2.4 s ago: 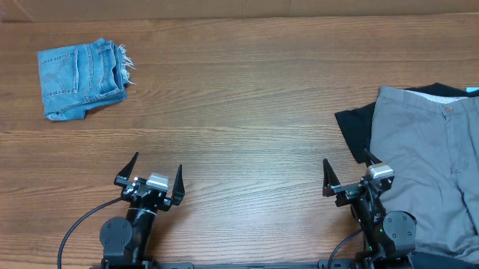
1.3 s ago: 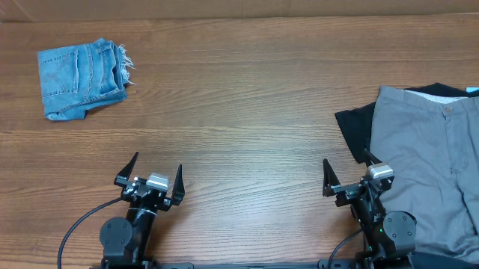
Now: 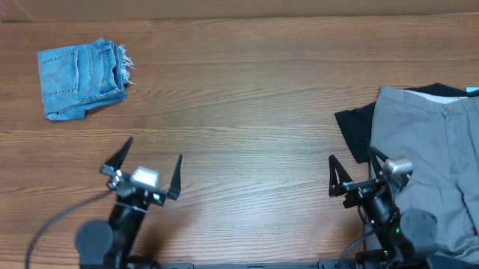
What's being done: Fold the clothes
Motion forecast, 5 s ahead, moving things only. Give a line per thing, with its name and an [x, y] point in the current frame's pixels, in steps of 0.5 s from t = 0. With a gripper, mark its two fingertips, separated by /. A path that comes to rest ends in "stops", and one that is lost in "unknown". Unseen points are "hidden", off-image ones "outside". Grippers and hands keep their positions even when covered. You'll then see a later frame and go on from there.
grey shorts: [433, 172] [433, 172] [433, 172] [433, 172] [433, 172] [435, 170] [408, 156] [352, 148] [344, 149] stops
robot's left gripper: [134, 138]/[179, 154] [139, 90]/[180, 103] [146, 92]/[185, 103] [147, 97]/[186, 107] [148, 102]/[186, 111] [148, 105]/[187, 113] [147, 104]/[186, 112] [98, 69]/[147, 74] [192, 72]/[226, 86] [232, 93]/[256, 106] [235, 108]/[238, 109]
robot's right gripper: [331, 157]/[369, 148] [320, 125]/[356, 124] [360, 81]/[386, 98] [369, 99]/[389, 113] [377, 108]/[387, 114] [393, 107]/[393, 107] [396, 49]/[397, 50] [228, 99]/[260, 85] [334, 50]/[376, 60] [375, 76]/[421, 91] [374, 82]/[421, 97]

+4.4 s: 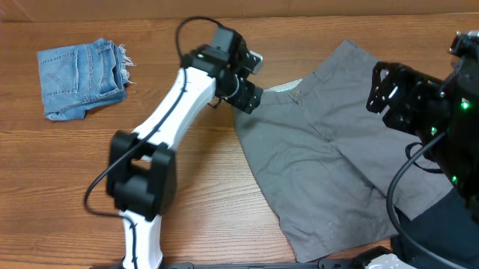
grey shorts: [344, 149] [344, 149] [277, 142] [209, 134] [202, 134] [202, 134] [206, 133] [225, 128] [245, 123] stops
robot's left gripper: [234, 90]/[257, 103] [232, 102]/[246, 110] [190, 108]/[190, 108] [101, 98]/[118, 96] [121, 97]/[135, 96] [106, 96]/[128, 95] [106, 99]/[128, 98] [103, 99]/[131, 98] [93, 100]/[125, 98] [108, 108]/[134, 105] [113, 112]/[138, 108]
robot's right gripper: [375, 71]/[420, 86] [374, 82]/[421, 97] [365, 82]/[412, 97] [332, 74]/[374, 89] [309, 91]/[340, 101] [305, 105]/[325, 113] [305, 109]/[307, 109] [352, 48]/[370, 59] [348, 73]/[374, 87] [313, 136]/[337, 145] [312, 171]/[325, 176]

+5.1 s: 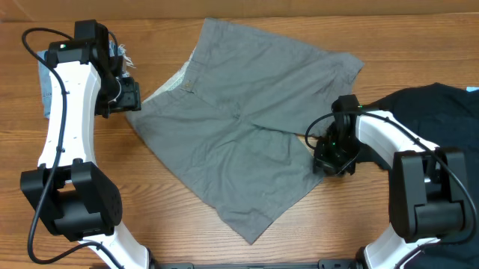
grey shorts: [245, 123] [256, 124] [261, 125] [262, 126] [245, 135] [227, 141] [224, 140] [229, 136] [234, 132] stops
robot's left gripper: [113, 112]/[138, 108] [114, 112]/[139, 108] [130, 130]/[156, 126] [139, 137]/[157, 134] [137, 159]/[137, 159] [112, 162]/[113, 161] [116, 160]/[119, 159] [116, 161]/[119, 159] [122, 160]/[125, 159] [124, 158]/[129, 155] [124, 158]/[130, 154]
robot's right gripper: [317, 173]/[322, 174] [348, 147]/[360, 153] [337, 115]/[361, 126] [333, 118]/[354, 128] [330, 141]/[349, 152] [314, 169]/[331, 179] [312, 163]/[323, 170] [316, 162]/[316, 162] [335, 133]/[350, 143] [305, 192]/[322, 200] [279, 222]/[295, 228]

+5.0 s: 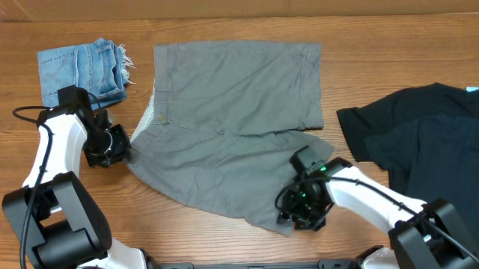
grey shorts: [234, 132] [234, 134] [229, 135] [224, 137] [222, 138] [222, 134] [222, 124] [215, 123] [212, 129] [200, 155] [196, 163]
robot's left gripper: [124, 158]/[130, 154] [124, 157]/[129, 154] [119, 150]/[120, 149] [111, 144]/[114, 142] [113, 146]/[117, 144] [115, 148]/[117, 147] [116, 154]/[116, 154] [99, 158]/[99, 158] [90, 160]/[90, 160] [75, 167]/[77, 166] [68, 171]/[83, 162]
robot's right gripper: [279, 222]/[295, 228] [295, 235]/[297, 235] [299, 204]/[301, 205] [282, 222]/[296, 227] [270, 238]/[277, 240] [304, 224]/[304, 224] [307, 177]/[307, 177] [329, 167]/[329, 167] [330, 163]/[330, 163] [305, 195]/[330, 201] [290, 180]/[314, 186]

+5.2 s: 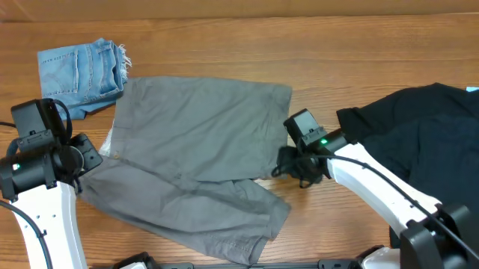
grey shorts: [195, 164] [195, 164] [195, 164] [200, 160] [226, 142] [249, 126] [248, 127] [247, 131] [245, 135] [242, 139] [242, 139]
robot's left gripper: [71, 164]/[87, 155] [94, 146]/[109, 140] [113, 140]/[128, 136] [119, 140]/[134, 137] [117, 141]/[137, 136] [117, 145]/[136, 141] [140, 152]/[141, 152] [142, 149]/[142, 149] [137, 152]/[137, 152] [122, 151]/[129, 149] [120, 151]/[129, 148]
robot's right gripper: [277, 165]/[298, 171] [284, 112]/[301, 121] [281, 98]/[296, 105] [289, 85]/[289, 85] [324, 25]/[343, 40] [339, 43]/[366, 55] [327, 142]/[353, 156] [300, 203]/[319, 211] [305, 240]/[306, 240] [301, 206]/[323, 219] [314, 183]/[329, 196]

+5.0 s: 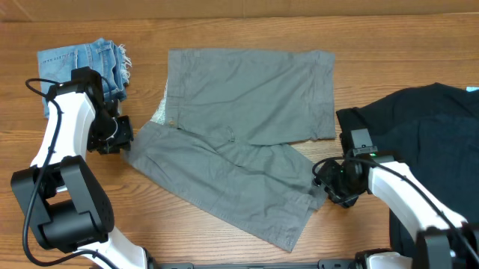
grey shorts: [242, 139] [243, 139] [245, 137] [245, 137] [246, 138] [247, 139] [247, 138] [248, 136] stops
robot's left gripper: [120, 151]/[129, 148] [120, 151]/[129, 149] [120, 151]/[129, 149] [120, 151]/[129, 149] [120, 151]/[129, 149] [120, 151]/[129, 149] [117, 151]/[132, 147] [126, 160]/[141, 155] [131, 164]/[145, 160] stops
robot's right gripper: [314, 183]/[329, 196] [325, 188]/[326, 188] [329, 167]/[347, 182] [323, 187]/[341, 200] [327, 185]/[330, 188] [329, 166]/[331, 167] [336, 166]/[351, 178] [336, 167]/[336, 168] [340, 136]/[356, 150] [321, 174]/[342, 188] [302, 213]/[322, 226]

